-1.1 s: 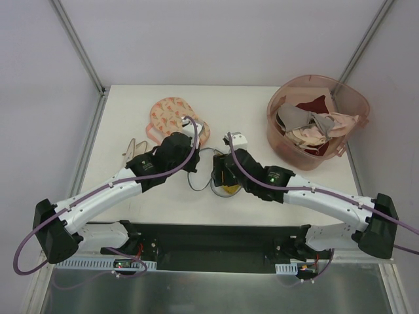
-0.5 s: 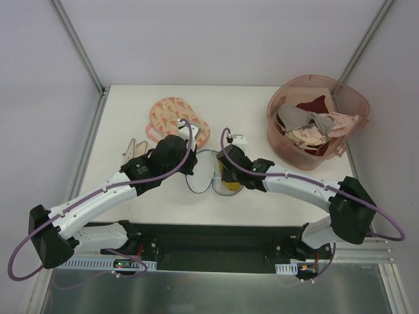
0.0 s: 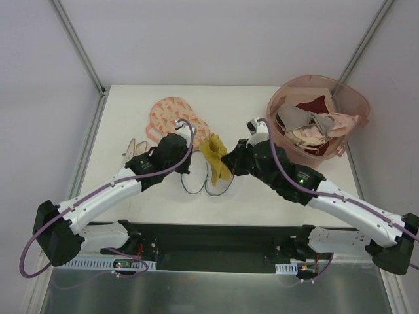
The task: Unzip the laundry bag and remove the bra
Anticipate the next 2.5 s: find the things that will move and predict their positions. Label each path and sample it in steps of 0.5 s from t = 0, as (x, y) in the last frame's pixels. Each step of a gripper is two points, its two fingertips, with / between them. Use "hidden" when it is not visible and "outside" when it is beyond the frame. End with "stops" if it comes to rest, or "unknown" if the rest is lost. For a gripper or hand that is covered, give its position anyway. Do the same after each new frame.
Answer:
white mesh laundry bag: (208, 173) (207, 174) (205, 164) stops
yellow bra: (215, 157) (275, 121) (300, 132) (306, 135) stops
robot's left gripper: (190, 161)/(190, 161) (186, 160)/(187, 160) (173, 140)/(196, 145) (149, 138)/(175, 142) (144, 160)/(168, 166) (147, 168)/(170, 175)
robot's right gripper: (223, 158)/(223, 158) (278, 123)/(278, 123) (306, 103)/(326, 116) (278, 127)/(301, 133) (245, 175)/(269, 170) (243, 178)/(268, 174)

